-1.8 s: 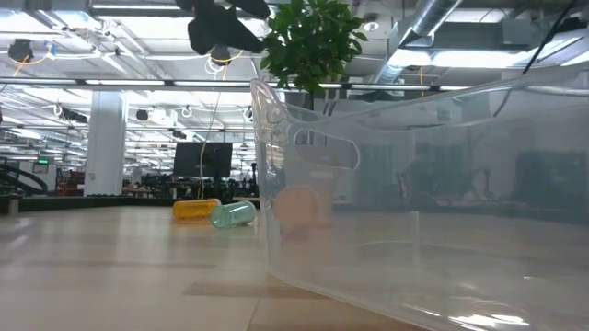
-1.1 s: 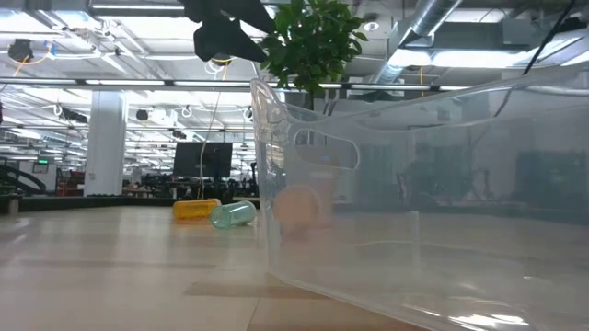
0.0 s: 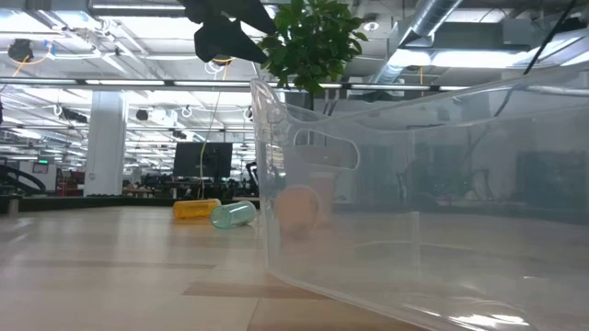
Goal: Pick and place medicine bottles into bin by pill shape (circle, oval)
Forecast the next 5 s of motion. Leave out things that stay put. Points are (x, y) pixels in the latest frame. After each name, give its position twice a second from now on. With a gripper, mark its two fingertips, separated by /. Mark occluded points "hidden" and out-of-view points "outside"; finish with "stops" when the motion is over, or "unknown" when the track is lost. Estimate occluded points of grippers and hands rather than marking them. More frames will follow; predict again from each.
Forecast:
large amber medicine bottle: (296, 210) (296, 210) (296, 210) (296, 210) (296, 210) (296, 210) (296, 210) (296, 210) (296, 210) (297, 208) (311, 192)
robot's left gripper: (265, 59)/(272, 33) (265, 60)/(272, 35) (265, 60)/(272, 35) (235, 115)/(259, 82) (247, 146)/(288, 111) (266, 154)/(310, 134) (256, 164)/(313, 138) (260, 191)/(318, 171) (260, 213)/(316, 200) (266, 212)/(305, 203) (279, 202)/(305, 195)

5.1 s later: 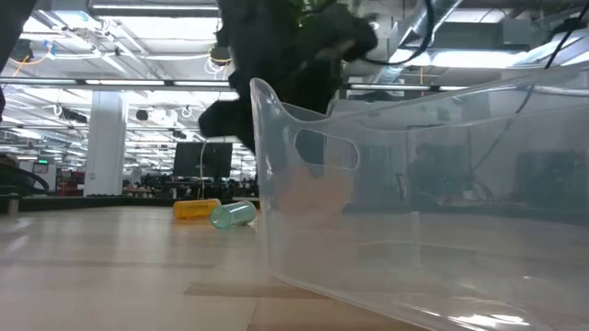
large amber medicine bottle: (314, 189) (348, 120) (383, 50) (403, 6) (400, 1) hidden hidden hidden hidden hidden hidden
robot's left gripper: (287, 187)/(311, 178) (321, 82)/(334, 72) (367, 20)/(377, 7) outside outside outside outside outside outside (318, 6)/outside (317, 7)/outside

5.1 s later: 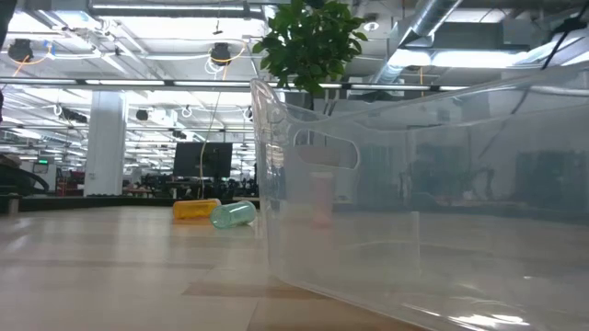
robot's left gripper: (317, 7)/outside (316, 8)/outside (316, 9)/outside (316, 10)/outside (316, 10)/outside (317, 10)/outside (320, 7)/outside (321, 6)/outside (294, 4)/outside (250, 90)/(262, 77) (215, 163)/(237, 156)

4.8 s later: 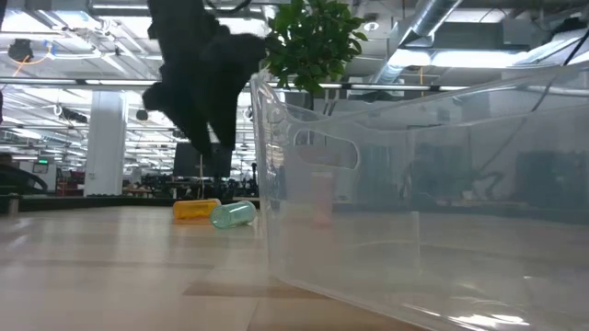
robot's left gripper: (212, 155)/(231, 150) (211, 192)/(236, 187) (202, 221)/(229, 220) (207, 224)/(231, 223) (214, 223)/(224, 223) (248, 154)/(256, 151) (300, 9)/(305, 1) outside outside outside outside
robot's right gripper: outside outside outside outside outside outside/(501, 9) outside outside outside outside outside

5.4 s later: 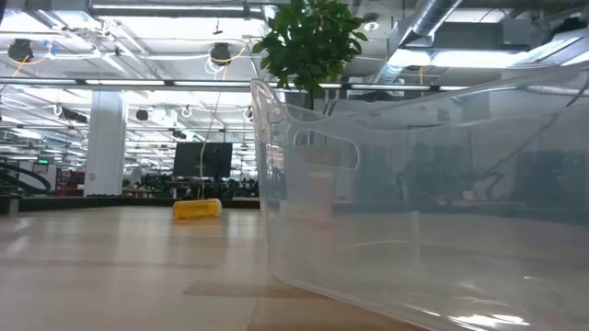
robot's right gripper: outside outside outside outside outside outside outside outside outside outside (351, 18)/(340, 41)

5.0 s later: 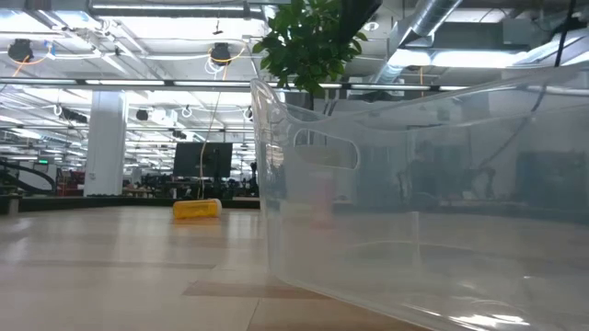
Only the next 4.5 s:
red medicine bottle: (321, 200) (321, 200) (321, 200) (321, 200) (321, 200) (321, 200) (321, 200) (321, 200) (319, 150) (384, 46)
robot's right gripper: (351, 18)/(340, 41) (312, 108)/(300, 118) (321, 168)/(311, 169) (315, 168)/(307, 170) (314, 168)/(308, 170) (324, 185)/(317, 185) (324, 185)/(317, 185) (322, 185)/(318, 185) (318, 140)/(316, 144) outside/(364, 15)

